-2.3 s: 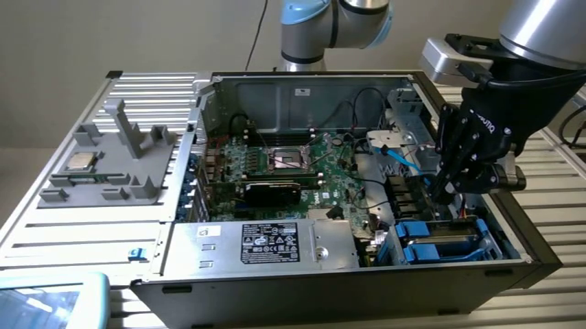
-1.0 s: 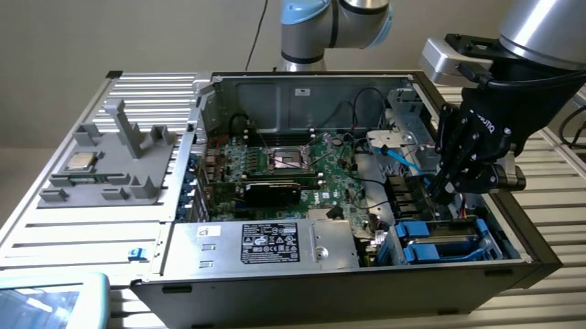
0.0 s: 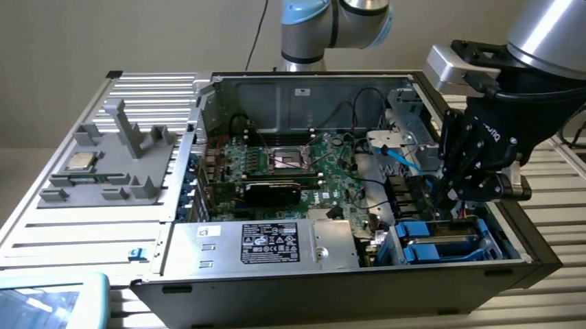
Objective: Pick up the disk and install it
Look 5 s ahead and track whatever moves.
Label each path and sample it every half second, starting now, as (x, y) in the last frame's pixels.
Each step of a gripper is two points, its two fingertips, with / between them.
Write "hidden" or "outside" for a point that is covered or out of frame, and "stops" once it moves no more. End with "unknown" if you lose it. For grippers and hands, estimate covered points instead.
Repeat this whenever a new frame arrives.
gripper: (442, 198)/(444, 202) (445, 205)/(447, 209) (444, 209)/(446, 213) (442, 211)/(444, 215) stops

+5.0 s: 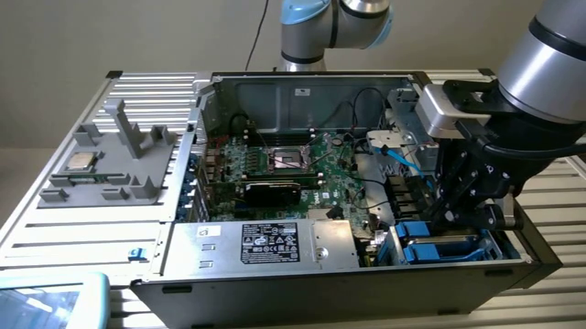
gripper: (440, 215)/(442, 219) (440, 215)/(441, 219) (440, 215)/(442, 219) (441, 215)/(443, 219) (440, 216)/(442, 220) (441, 216)/(442, 220) (442, 207)/(449, 221) (453, 196)/(460, 211) (459, 192)/(467, 206) stops

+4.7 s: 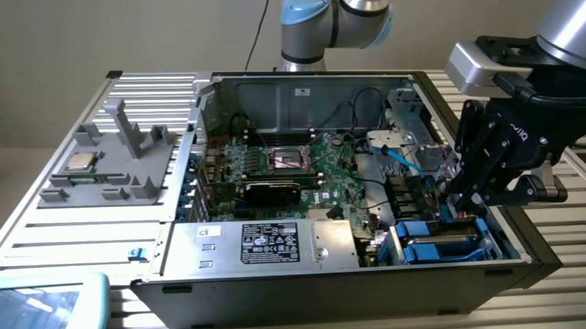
gripper: (459, 190)/(466, 204) (458, 190)/(466, 204) (459, 192)/(465, 203) (462, 197)/(462, 197) (458, 198)/(458, 198) (457, 198)/(457, 198) (457, 198)/(458, 199) (457, 197)/(457, 197) (455, 194)/(456, 194) stops

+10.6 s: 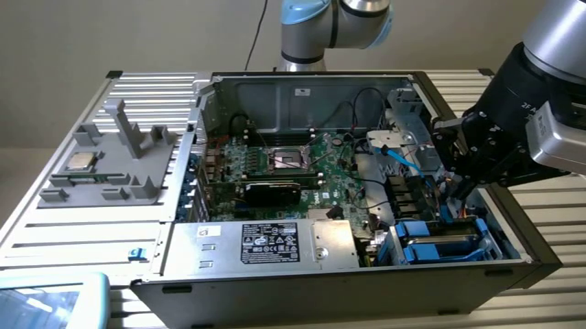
gripper: (459, 189)/(459, 189) (459, 189)/(459, 189) (457, 189)/(458, 189) (456, 189)/(456, 190) (455, 189)/(455, 189) (454, 191)/(455, 191) (453, 197)/(454, 197) (452, 200)/(452, 200) (451, 202)/(452, 202) (451, 206)/(451, 206) (448, 210)/(448, 210)

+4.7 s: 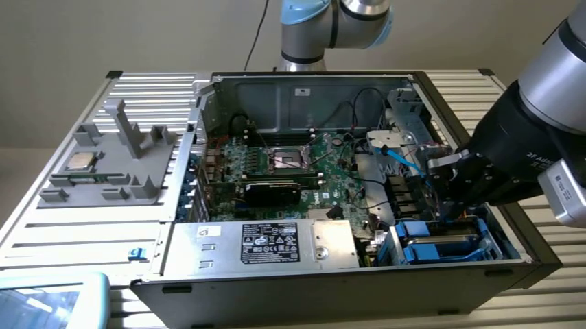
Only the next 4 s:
gripper: (450, 208)/(450, 208) (447, 211)/(447, 211) (446, 212)/(447, 212) (451, 210)/(452, 210) (458, 210)/(458, 210) (457, 213)/(457, 213) (455, 214)/(455, 214) (461, 205)/(462, 205) (463, 199)/(464, 199)

